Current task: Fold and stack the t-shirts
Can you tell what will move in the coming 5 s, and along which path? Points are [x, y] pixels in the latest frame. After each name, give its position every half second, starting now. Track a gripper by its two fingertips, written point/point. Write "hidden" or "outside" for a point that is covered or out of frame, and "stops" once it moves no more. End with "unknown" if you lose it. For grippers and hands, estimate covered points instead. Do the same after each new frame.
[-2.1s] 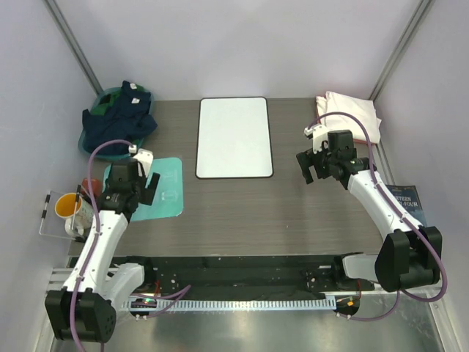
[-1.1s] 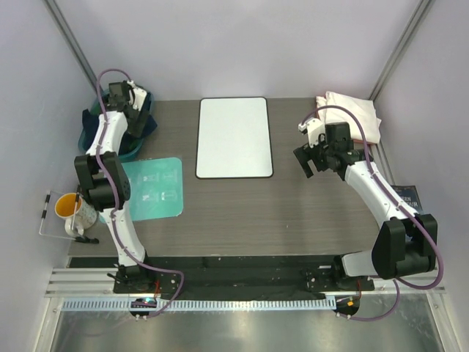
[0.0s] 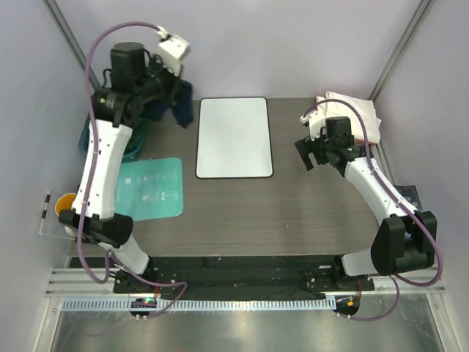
navy t-shirt: [160, 101] [268, 169] [290, 185] [290, 185] [289, 181] [283, 168] [272, 180] [279, 180] [287, 181] stops
robot's left gripper: [183, 84]/[183, 84] [208, 121]/[227, 140] [202, 178]/[209, 201] [215, 180]/[218, 204] [218, 190]/[218, 191] [220, 162]/[220, 163] [188, 146]/[188, 146] [228, 170]/[230, 196] [243, 177]/[244, 202] [274, 189]/[274, 215] [283, 201]/[283, 226]
robot's right gripper: [305, 160]/[327, 147] [305, 152]/[327, 139] [304, 216]/[311, 192] [313, 227]/[317, 203] [316, 211]/[316, 211] [311, 160]/[311, 160] [308, 141]/[308, 141] [297, 144]/[298, 142] [317, 129]/[327, 114] [341, 127]/[356, 114] [343, 131]/[360, 118]

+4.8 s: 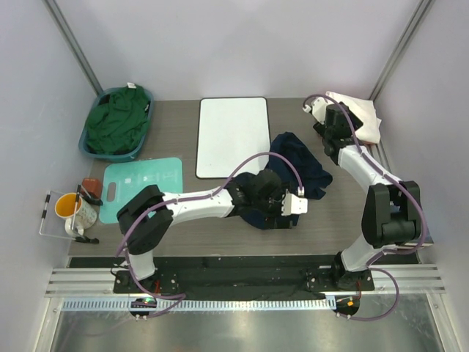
navy t-shirt: [287, 181] [285, 179] [280, 175] [250, 181] [234, 181] stops
robot's left gripper: [285, 198]/[284, 224] [279, 216]/[279, 216] [257, 194]/[257, 194] [187, 182]/[187, 182] [168, 142]/[169, 152] [159, 135]/[165, 159] [168, 169]/[169, 194] [168, 169]/[171, 193] [168, 166]/[172, 190] [172, 176]/[172, 176] [173, 172]/[173, 174]
robot's right gripper: [341, 132]/[356, 119] [344, 131]/[360, 120] [342, 133]/[357, 122] [338, 133]/[353, 122] [323, 142]/[337, 127] [290, 183]/[298, 161] [259, 179]/[268, 162] [243, 180]/[250, 167] [251, 179]/[252, 177] [259, 167]/[259, 167] [264, 147]/[271, 128]

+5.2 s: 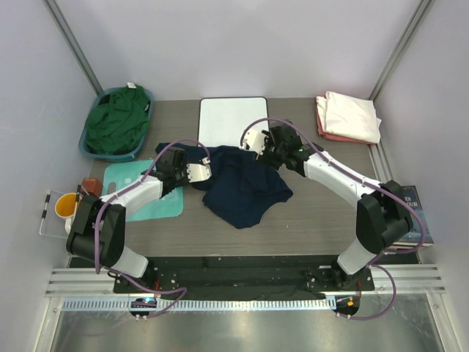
robot's left gripper: [173, 171]/[173, 173] [172, 169]/[173, 171] [172, 169]/[172, 172] [172, 166]/[172, 168] stops
robot's right gripper: [268, 159]/[273, 146] [273, 197]/[281, 189] [263, 185]/[274, 183] [261, 186]/[270, 186] [262, 188]/[271, 190] [261, 184]/[268, 185] [258, 184]/[264, 185] [258, 189]/[263, 189] [260, 194]/[266, 194] [262, 186]/[262, 186] [271, 166]/[271, 166]

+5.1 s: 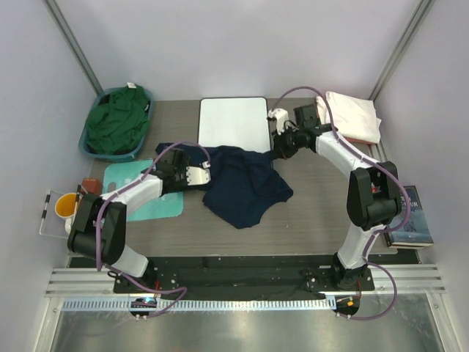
navy t-shirt: [233, 180] [235, 177] [237, 173] [243, 161] [241, 149] [240, 162] [238, 176] [236, 180] stops
robot's left gripper: [171, 166]/[174, 183] [173, 168]/[179, 186] [175, 178]/[175, 178] [166, 138]/[166, 139] [165, 145]/[165, 145] [170, 170]/[170, 170] [177, 185]/[177, 185] [174, 146]/[179, 167] [169, 178]/[170, 197] [153, 191]/[160, 205] [149, 183]/[156, 193]
robot's right gripper: [274, 156]/[274, 156] [281, 135]/[281, 135] [283, 131]/[283, 131] [301, 89]/[301, 89] [308, 49]/[308, 49] [316, 76]/[316, 76] [296, 111]/[296, 111] [291, 117]/[291, 117] [291, 119]/[291, 119] [288, 121]/[288, 121] [286, 123]/[286, 123]

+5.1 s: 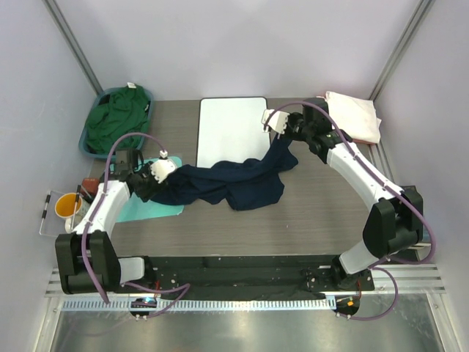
navy t-shirt: [236, 180] [236, 180] [235, 180] [230, 172] [218, 152] [253, 136] [239, 144] [246, 142] [275, 106] [294, 88] [251, 164]
robot's left gripper: [148, 184]/[155, 194] [149, 184]/[155, 193] [151, 187]/[156, 195] [154, 186]/[154, 186] [128, 105]/[128, 105] [154, 101]/[155, 101] [107, 92]/[108, 93] [154, 55]/[154, 55] outside [169, 120]/[169, 120] [169, 187]/[169, 187]
robot's right gripper: [286, 124]/[286, 124] [283, 122]/[283, 122] [280, 121]/[280, 121] [281, 120]/[281, 120] [301, 86]/[301, 86] [337, 43]/[337, 43] [379, 55]/[379, 55] [345, 38]/[345, 38] outside [349, 92]/[349, 92] [330, 187]/[330, 187]

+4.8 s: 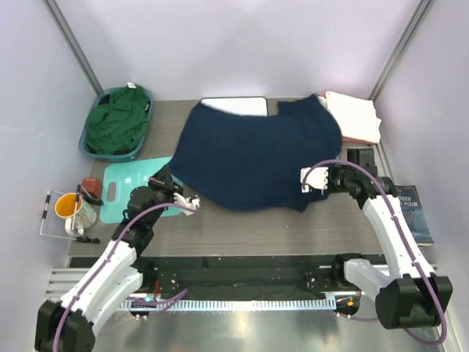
navy t-shirt: [256, 154] [245, 175] [237, 185] [238, 181] [238, 178] [247, 130] [258, 92] [258, 141] [248, 169] [249, 168] [255, 159]
robot's left gripper: [166, 167]/[166, 167] [169, 197]/[169, 198] [167, 185]/[166, 185] [155, 212]/[155, 213] [152, 201]/[152, 201] [187, 106]/[187, 107] outside [181, 176]/[181, 176] [174, 203]/[174, 203] [167, 213]/[167, 213] [177, 147]/[177, 147]
robot's right gripper: [330, 175]/[330, 175] [332, 188]/[332, 188] [331, 176]/[331, 176] [323, 163]/[323, 163] [313, 147]/[313, 147] [310, 89]/[310, 89] outside [323, 159]/[323, 159] [324, 199]/[324, 199] [329, 207]/[329, 207] [322, 122]/[322, 122]

